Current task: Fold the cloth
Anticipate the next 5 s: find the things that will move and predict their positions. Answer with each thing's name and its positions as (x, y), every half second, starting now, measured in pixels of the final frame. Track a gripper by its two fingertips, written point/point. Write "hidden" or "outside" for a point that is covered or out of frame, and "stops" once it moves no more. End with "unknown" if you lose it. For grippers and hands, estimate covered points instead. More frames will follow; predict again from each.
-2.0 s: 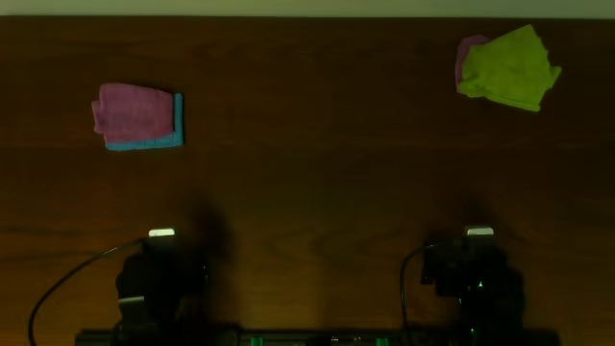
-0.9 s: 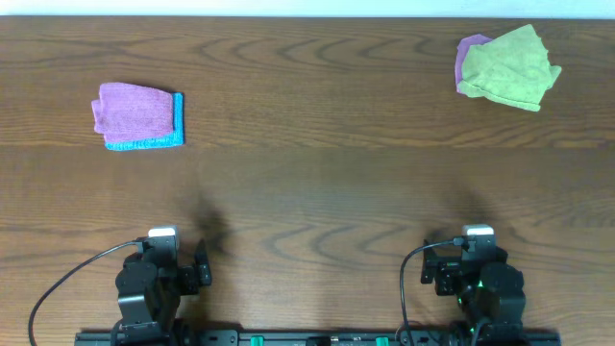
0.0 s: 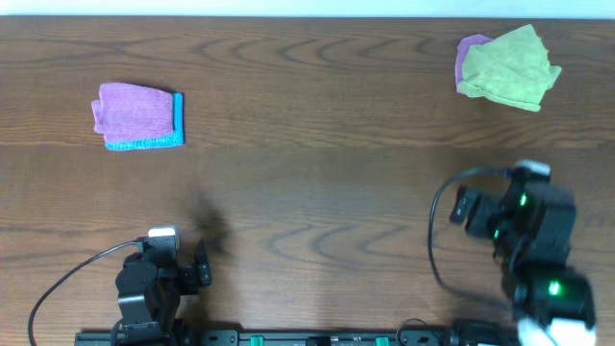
green cloth: (505, 70) (505, 70) (505, 70) (505, 70) (505, 70) (505, 70) (502, 68) (477, 100) (452, 132) (390, 149) (348, 126)
robot's right gripper: (461, 185)/(514, 199) (483, 126)/(532, 144) (503, 95)/(551, 115) (511, 68)/(557, 87) (501, 53)/(541, 70) (488, 68)/(519, 83) (498, 80)/(498, 80) (510, 64)/(510, 64) (475, 109)/(475, 109) (384, 135)/(384, 135) (352, 98)/(352, 98)

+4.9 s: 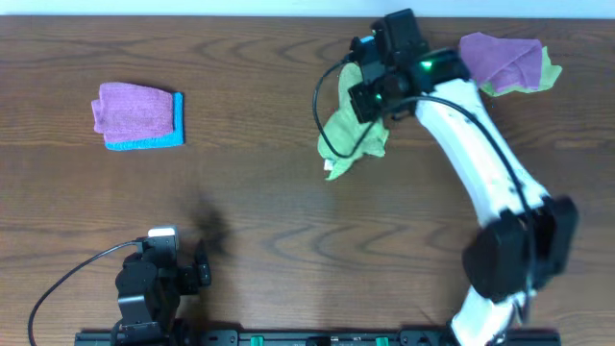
green cloth: (353, 127) (328, 123) (328, 123) (328, 123) (328, 123) (328, 123) (328, 123) (337, 124) (360, 126) (384, 127) (388, 132)
robot's right gripper: (359, 102)/(359, 102) (323, 93)/(357, 80) (347, 112)/(391, 106) (366, 124)/(402, 132) (361, 126)/(387, 134) (363, 130)/(387, 138) (365, 128)/(384, 135) (365, 130)/(374, 133) (383, 138)/(383, 138) (410, 101)/(410, 101) (422, 89)/(422, 89)

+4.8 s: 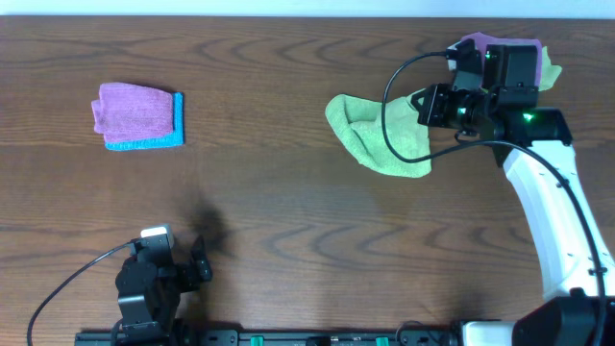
green cloth: (386, 133) (392, 129) (398, 126) (400, 124) (400, 124) (400, 123) (401, 128) (403, 135) (421, 157) (429, 165) (437, 173)
robot's left gripper: (155, 247)/(200, 239) (156, 249)/(199, 237) (159, 253)/(196, 232) (162, 254)/(197, 232) (173, 251)/(207, 232) (176, 251)/(208, 232) (176, 251)/(208, 232) (176, 251)/(208, 232) (176, 251)/(208, 232) (176, 251)/(208, 232) (181, 241)/(212, 224)
robot's right gripper: (414, 99)/(414, 99) (420, 82)/(420, 82) (439, 75)/(446, 76) (436, 93)/(469, 99) (453, 145)/(479, 155) (431, 154)/(447, 161) (435, 159)/(435, 159) (441, 170)/(441, 170) (464, 195)/(464, 195) (481, 217)/(505, 229) (464, 181)/(493, 197)

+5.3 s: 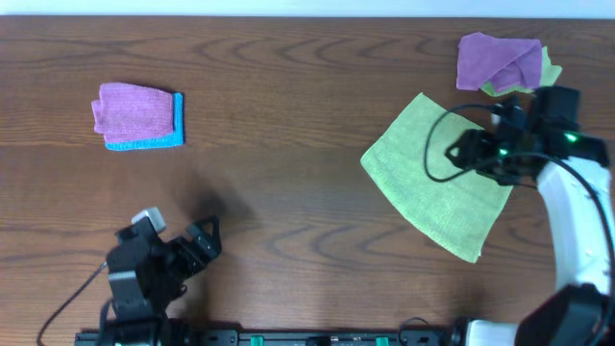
green cloth: (439, 176) (439, 176) (439, 176) (439, 176) (439, 176) (436, 172) (424, 157) (397, 126) (392, 124) stops
robot's left gripper: (184, 238)/(215, 217) (209, 212)/(240, 191) (248, 227)/(284, 218) (249, 228)/(284, 219) (249, 227)/(284, 219) (249, 226)/(284, 217) (248, 226)/(284, 217) (247, 225)/(283, 216) (250, 221)/(284, 209) (305, 200)/(341, 192) (334, 186)/(364, 173)
robot's right gripper: (443, 150)/(469, 160) (389, 136)/(412, 144) (397, 94)/(420, 102) (402, 103)/(426, 111) (401, 105)/(424, 112) (399, 103)/(414, 107) (384, 101)/(384, 101) (333, 85)/(334, 85) (323, 85)/(352, 84) (414, 60)/(463, 63) (448, 87)/(497, 90)

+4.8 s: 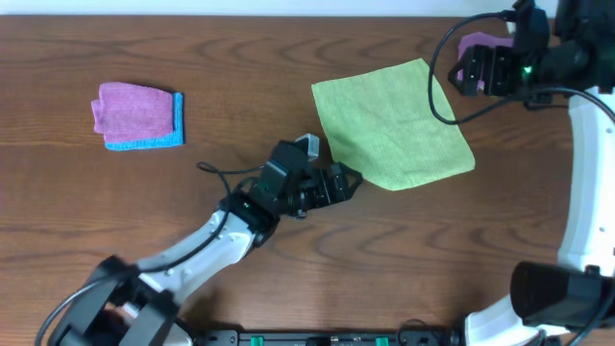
green cloth: (392, 124) (392, 124) (392, 124) (392, 124) (386, 129) (374, 140) (364, 149) stops
robot's left gripper: (330, 186)/(361, 175) (338, 184)/(366, 171) (346, 176)/(373, 158) (366, 162)/(369, 160) (349, 163)/(350, 162) (342, 167)/(342, 166) (298, 163)/(303, 159) (270, 182)/(296, 167) (270, 215)/(295, 198) (282, 187)/(309, 165) (293, 188)/(321, 169)
robot's right gripper: (450, 77)/(499, 82) (435, 129)/(482, 130) (435, 145)/(482, 145) (435, 147)/(482, 147) (432, 161)/(479, 163) (431, 168)/(476, 171) (416, 202)/(458, 207) (415, 195)/(456, 199) (422, 211)/(458, 223) (421, 203)/(453, 217) (416, 192)/(443, 208)

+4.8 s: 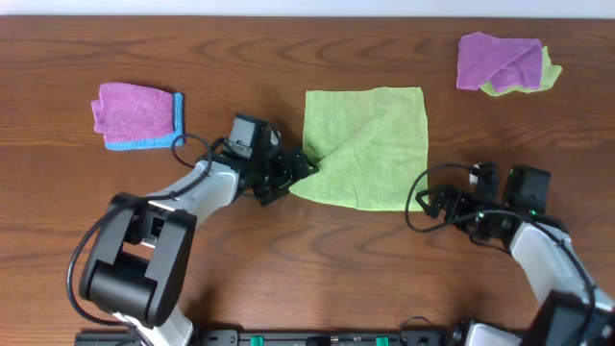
green cloth: (364, 149) (365, 149) (365, 150) (365, 153) (359, 161) (354, 172) (356, 167) (359, 162) (360, 157) (360, 150) (359, 146)
robot's left gripper: (289, 189)/(318, 169) (299, 186)/(319, 171) (304, 185)/(313, 178) (307, 182)/(308, 182) (294, 197)/(294, 197) (291, 221)/(292, 220) (291, 208)/(292, 208) (295, 181)/(296, 181) (291, 158)/(292, 157) (292, 142)/(293, 142) (298, 126)/(298, 126)
robot's right gripper: (418, 196)/(448, 212) (413, 185)/(437, 200) (408, 183)/(425, 195) (410, 203)/(410, 203) (409, 217)/(409, 217) (412, 228)/(412, 228) (417, 228)/(417, 228) (427, 200)/(427, 200) (420, 178)/(420, 178) (418, 156)/(418, 156) (420, 144)/(420, 144)

